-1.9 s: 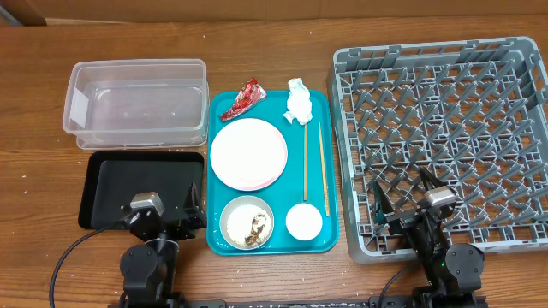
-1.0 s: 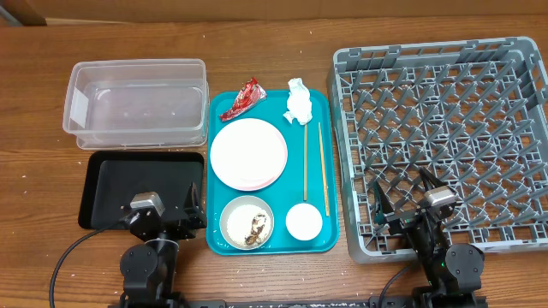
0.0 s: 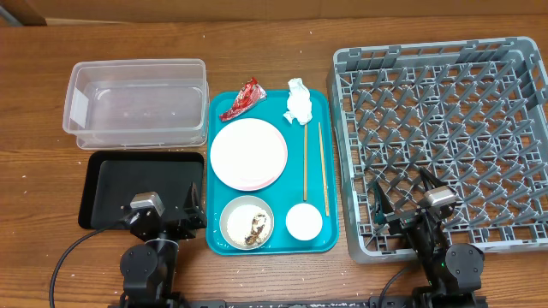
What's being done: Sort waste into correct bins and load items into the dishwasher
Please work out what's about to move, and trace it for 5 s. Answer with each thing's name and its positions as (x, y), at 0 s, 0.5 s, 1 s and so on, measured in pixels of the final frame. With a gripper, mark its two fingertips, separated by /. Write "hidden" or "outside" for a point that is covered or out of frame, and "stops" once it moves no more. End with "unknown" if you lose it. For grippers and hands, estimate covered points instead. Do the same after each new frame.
white cup: (304, 222) (304, 222) (304, 222) (304, 222) (304, 222) (304, 222) (301, 215) (285, 151) (287, 151) (289, 150) (294, 151)
robot's left gripper: (150, 191)/(192, 184) (150, 191)/(192, 184) (174, 182)/(214, 188) (175, 172)/(216, 174) (230, 162)/(261, 157) (269, 198)/(302, 207) (286, 209)/(286, 210) (275, 151)/(275, 151) (284, 150)/(284, 150) (290, 156)/(290, 155) (290, 156)/(291, 155)
robot's right gripper: (376, 181)/(420, 168) (376, 181)/(420, 168) (369, 185)/(412, 166) (373, 184)/(413, 167) (371, 146)/(411, 146) (374, 144)/(412, 154) (373, 147)/(412, 158) (348, 149)/(375, 147) (291, 180)/(303, 154) (291, 176)/(301, 158) (297, 176)/(309, 158)

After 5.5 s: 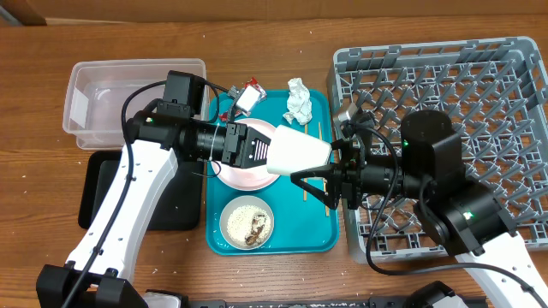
white cup: (298, 151) (302, 155) (306, 159) (309, 161) (317, 158) (355, 176) (383, 194) (378, 208) stops
small grey bowl: (247, 222) (247, 222) (247, 222) (247, 222) (247, 222) (247, 222) (247, 222) (246, 222) (246, 219) (245, 216) (221, 203)
brown food scrap: (255, 230) (255, 230) (255, 230) (255, 230) (255, 230) (255, 230) (255, 230) (255, 230) (254, 228) (253, 227) (222, 215)
white rice: (247, 225) (247, 225) (247, 225) (247, 225) (247, 225) (247, 225) (247, 225) (246, 225) (246, 223) (245, 221) (216, 213)
robot's left gripper: (290, 155)/(290, 155) (292, 157)/(292, 157) (293, 158)/(293, 158) (296, 157)/(296, 157) (297, 151)/(297, 150) (295, 150)/(298, 148) (253, 160)/(267, 158) (205, 166)/(225, 164) (263, 210)/(281, 216) (271, 218)/(274, 219) (259, 226)/(260, 226)
robot's right gripper: (292, 177)/(306, 157) (285, 177)/(300, 153) (288, 177)/(304, 152) (303, 170)/(319, 147) (305, 172)/(315, 154) (340, 181)/(361, 172) (373, 202)/(401, 211) (362, 196)/(404, 210) (367, 133)/(410, 150) stops

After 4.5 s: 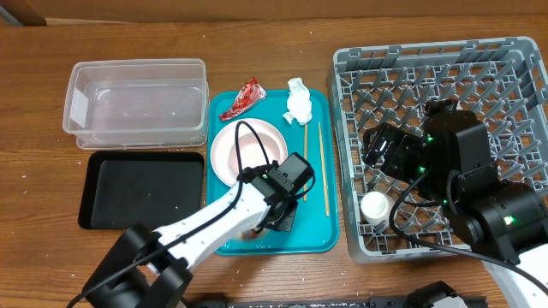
small grey bowl: (245, 216) (221, 203) (198, 190) (175, 176) (154, 170) (152, 171) (168, 169) (188, 167) (285, 123) (312, 147) (267, 202)
brown food scrap: (253, 227) (222, 215) (191, 203) (160, 191) (156, 204) (154, 208) (154, 208) (154, 208) hidden hidden (154, 208)
white rice: (245, 221) (216, 213) (188, 205) (159, 197) stops
robot's left gripper: (271, 218)/(274, 219) (259, 226)/(260, 226) (212, 188)/(212, 188) (173, 168)/(173, 168) (144, 163)/(144, 163) (142, 164)/(142, 164) (149, 167)/(149, 167) (188, 160)/(188, 160) (288, 128)/(288, 128) (318, 143)/(318, 143) (293, 209)/(293, 209)

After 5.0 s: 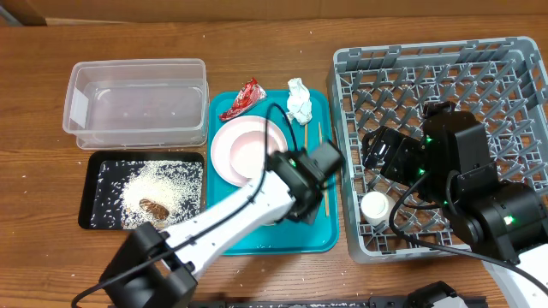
small grey bowl: (267, 202) (265, 213) stops
crumpled white napkin: (298, 102) (298, 102) (298, 102) (298, 102) (296, 103) hidden hidden (170, 112) stops
robot's left gripper: (293, 209)/(293, 209) (276, 199)/(299, 207) (268, 94)/(300, 94) (290, 103)/(313, 106) (293, 106)/(293, 106) (176, 88)/(180, 87) (203, 58)/(234, 59) (244, 88)/(264, 96) (242, 94)/(262, 103) (246, 99)/(256, 103) (247, 85)/(247, 85)
robot's right gripper: (366, 140)/(409, 157) (366, 140)/(409, 157) (366, 140)/(409, 157) (366, 145)/(409, 161) (363, 148)/(407, 165) stops

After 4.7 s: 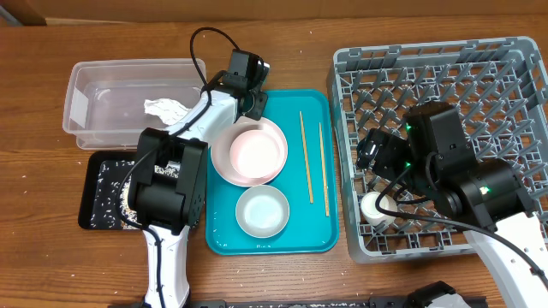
robot's left gripper: (251, 101)/(251, 101) (221, 71)/(221, 71) (165, 97)/(186, 93) (150, 123)/(202, 118) (152, 124)/(204, 119) (152, 124)/(204, 119) (152, 124)/(204, 119) (152, 124)/(204, 119) (152, 124)/(204, 119) (152, 124)/(204, 119) (138, 94)/(193, 90)
robot's right gripper: (361, 148)/(405, 165) (362, 153)/(407, 170) (360, 152)/(404, 166) (361, 143)/(407, 145) (356, 144)/(402, 145) (386, 148)/(437, 142) (381, 166)/(428, 155) (377, 178)/(422, 166) (372, 182)/(415, 171) stops

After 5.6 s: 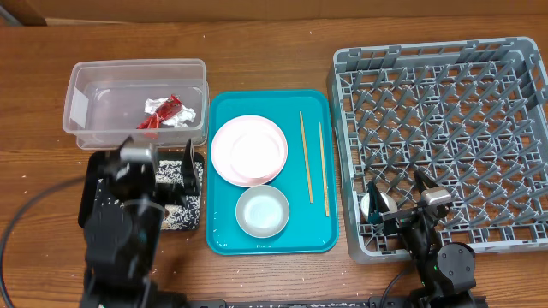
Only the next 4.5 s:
robot's left gripper: (134, 142)/(189, 144) (143, 174)/(194, 176) (154, 177)/(201, 179) (157, 181)/(203, 183) stops
robot's right gripper: (372, 182)/(415, 171) (372, 182)/(415, 171) (372, 182)/(415, 171) (372, 182)/(415, 171) (372, 182)/(415, 171) (372, 182)/(415, 171) (361, 189)/(402, 170) (375, 177)/(420, 164) (312, 170)/(349, 159) (288, 161)/(309, 156)

